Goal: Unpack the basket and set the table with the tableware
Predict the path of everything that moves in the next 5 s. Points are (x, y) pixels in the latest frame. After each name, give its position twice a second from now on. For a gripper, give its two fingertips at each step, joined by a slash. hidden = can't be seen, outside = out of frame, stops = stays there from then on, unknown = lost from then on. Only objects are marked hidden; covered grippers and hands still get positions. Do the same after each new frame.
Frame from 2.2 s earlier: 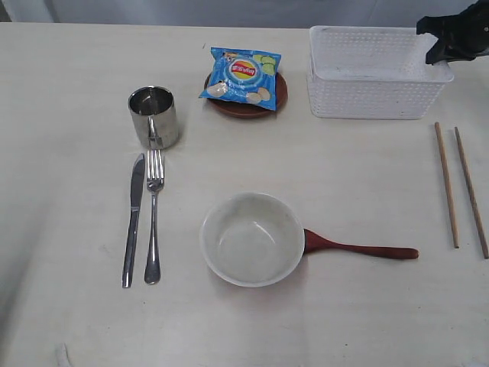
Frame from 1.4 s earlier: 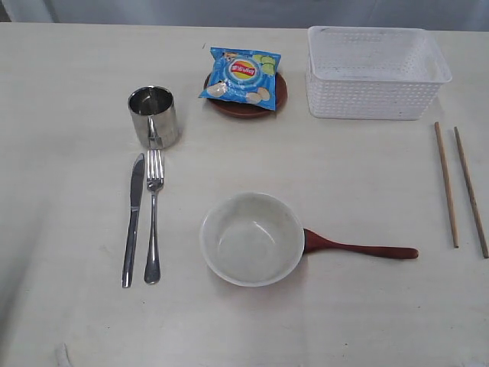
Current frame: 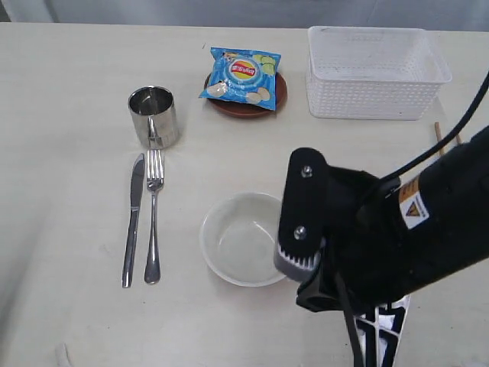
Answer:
white bowl: (252, 239) (252, 239) (254, 232) (261, 211) stops
dark red wooden spoon: hidden hidden hidden (354, 245) (354, 245) (354, 245) (354, 245) (354, 245) (354, 245) (354, 241) (393, 212)
robot's right gripper: (306, 301)/(306, 301) (268, 349)/(268, 349) (240, 313)/(240, 313) (253, 274)/(253, 274) (303, 180)/(303, 180) (361, 193)/(361, 193) (403, 204)/(403, 204) (361, 249)/(364, 225) (350, 256)/(354, 227) (347, 262)/(350, 235) (389, 246)/(389, 240)

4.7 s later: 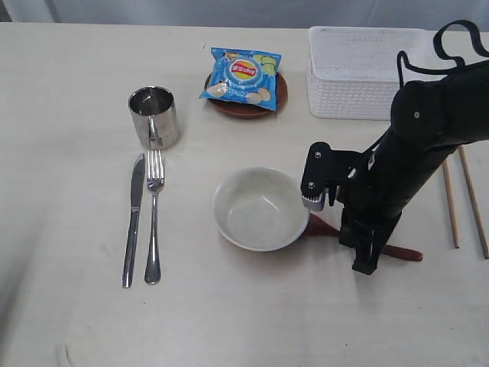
dark red wooden spoon: (354, 239) (419, 194) (354, 192) (317, 204) (301, 213) (295, 213) stops
wooden chopstick: (447, 185) (447, 185) (447, 185) (447, 185) (447, 185) (447, 185) (447, 185) (447, 185) (447, 185) (445, 184) (416, 155)
robot's right gripper: (347, 247)/(347, 241) (416, 204)/(417, 197) (336, 199)/(336, 192) (307, 207)/(308, 200) (295, 225)/(299, 205) (351, 127)/(370, 95) (459, 135)/outside (435, 161)/(469, 167) (424, 183)/(457, 187) (440, 189)/(444, 190) (411, 154)/(416, 155)

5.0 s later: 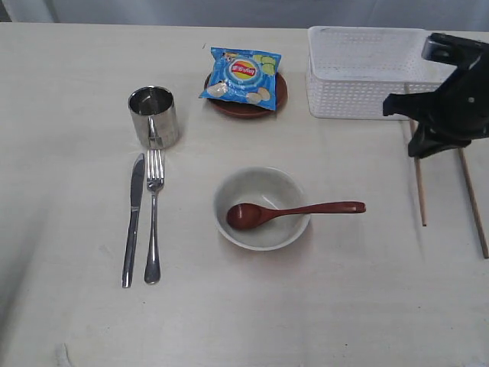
wooden chopstick: (416, 155) (295, 181) (250, 202) (258, 217) (262, 219) (271, 221) stops
wooden chopstick: (471, 193) (471, 193) (471, 193) (471, 193) (471, 193) (471, 193) (471, 193) (471, 193) (471, 193) (471, 193) (447, 175)
robot's right gripper: (411, 154)/(416, 155) (292, 171)/(297, 172) (238, 199)/(243, 199) (257, 212)/(262, 212) (257, 211)/(262, 211) (246, 201)/(271, 202) (440, 69)/(470, 71) (487, 143)/outside (467, 171)/outside (454, 192)/(477, 197) (461, 193)/(466, 194)

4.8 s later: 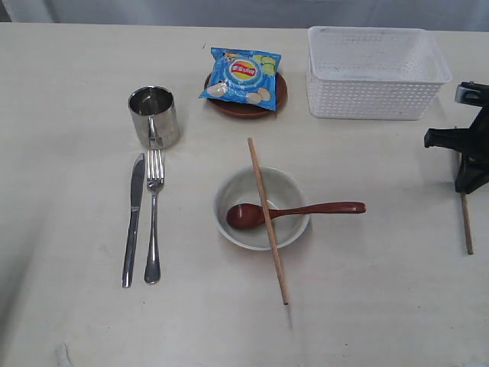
wooden chopstick: (463, 190) (423, 152) (384, 113) (298, 150) (285, 190) (281, 204) (287, 209) (286, 210) (285, 213) (283, 215) (283, 216)
robot's right gripper: (461, 195)/(465, 195) (484, 159)/(487, 160) (412, 95)/(416, 96) (286, 154)/(290, 153) (282, 192)/(286, 192) (275, 198)/(280, 198) (280, 204)/(285, 204) (279, 206)/(285, 206) (261, 197)/(287, 198) (300, 210)/(305, 209) (335, 267)/(336, 266)

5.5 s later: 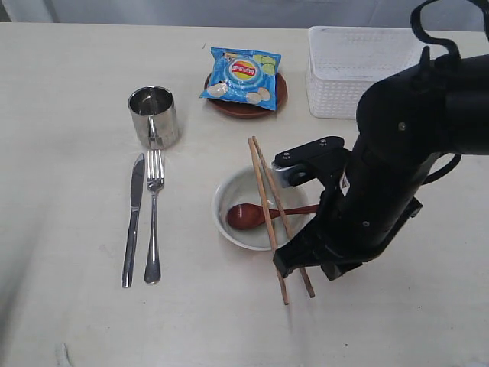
robot's right gripper: (329, 272)/(331, 272) (314, 277)/(316, 276) (299, 278)/(300, 277) (321, 212)/(322, 211) (351, 104)/(353, 104) (399, 42)/(401, 41) (438, 83)/(440, 83) outside outside outside outside

